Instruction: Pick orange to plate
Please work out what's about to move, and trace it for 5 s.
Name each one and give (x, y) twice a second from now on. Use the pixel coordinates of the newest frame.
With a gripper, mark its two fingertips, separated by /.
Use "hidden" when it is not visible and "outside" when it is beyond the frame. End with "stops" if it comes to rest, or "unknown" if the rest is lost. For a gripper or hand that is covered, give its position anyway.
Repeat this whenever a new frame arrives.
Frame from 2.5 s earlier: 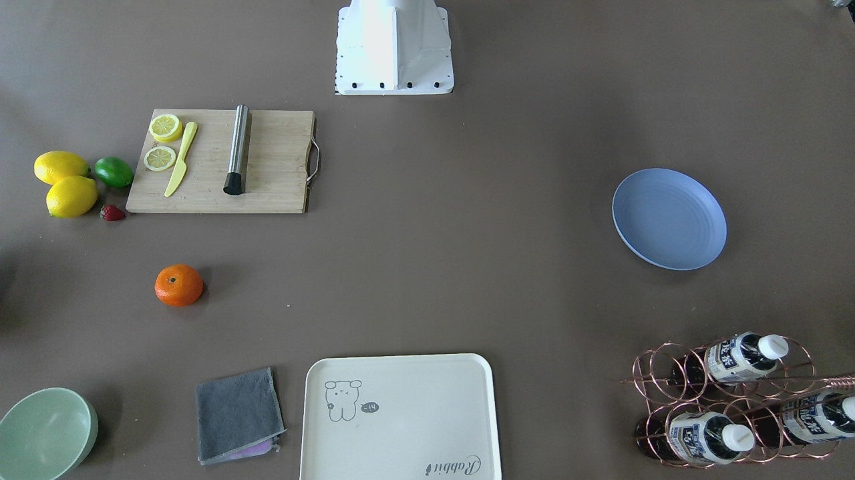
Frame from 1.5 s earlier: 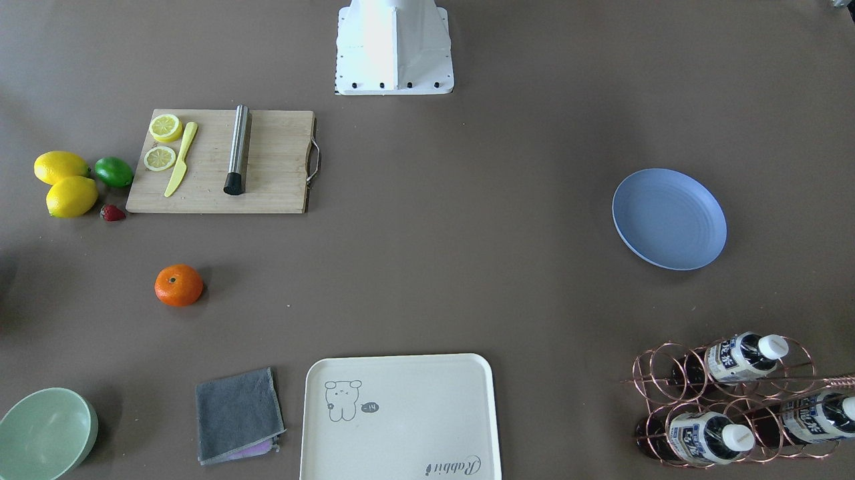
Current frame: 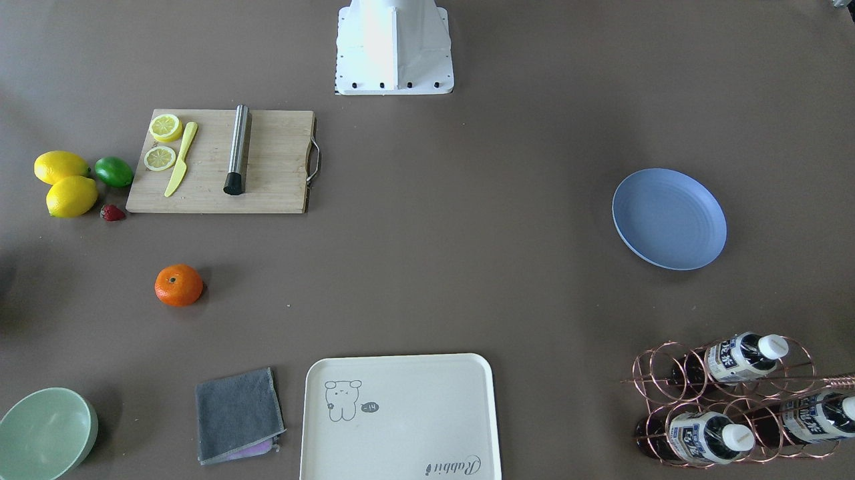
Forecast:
blue plate: (669, 219) (669, 219) (669, 219) (669, 220) (668, 221) (603, 228) (532, 235) (470, 241) (421, 246) (398, 248) (398, 248)
robot's left gripper: outside (843, 239)/(793, 225) (761, 247)/(720, 235) (739, 241)/(708, 231) (719, 235)/(717, 235) (703, 225)/(702, 225) (622, 230)/(621, 230) (496, 241)/(494, 241) (458, 242)/(456, 242) (484, 245)/(457, 241) (641, 246)/(595, 236)
robot's right gripper: outside outside outside outside outside outside outside outside outside outside (68, 263)/(11, 266)

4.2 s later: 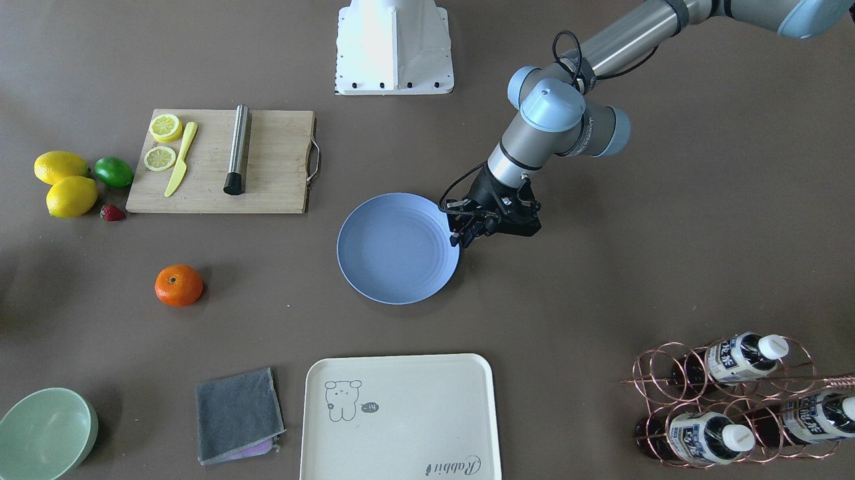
orange: (179, 285) (179, 285) (179, 285) (179, 285) (177, 286) (174, 286) (175, 285) (234, 271) (293, 256) (342, 245) (365, 242)
robot's left gripper: (460, 243)/(454, 242) (538, 246)/(499, 240) (736, 242)/(686, 229) outside/(849, 196) outside outside outside outside outside stops
robot's right gripper: outside (16, 251)/outside (106, 269)/(48, 270) (150, 270)/(94, 271) (176, 272)/(123, 273) (195, 282)/(144, 284) (208, 288)/(158, 289) (208, 290)/(167, 291) (275, 275)/(234, 269) (380, 251)/(342, 240) (418, 251)/(382, 240)

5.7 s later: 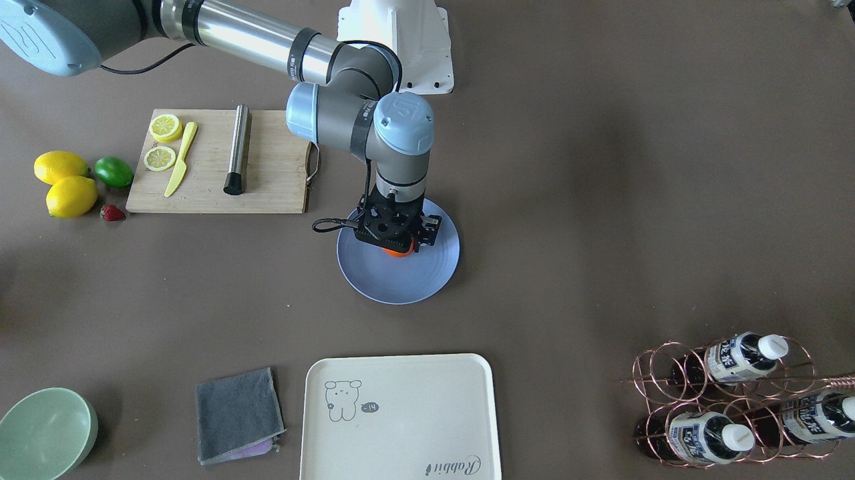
robot's right gripper: (417, 249)/(382, 238) (423, 255)/(375, 244) (307, 304)/(252, 295) (71, 303)/(5, 308) outside outside outside stops

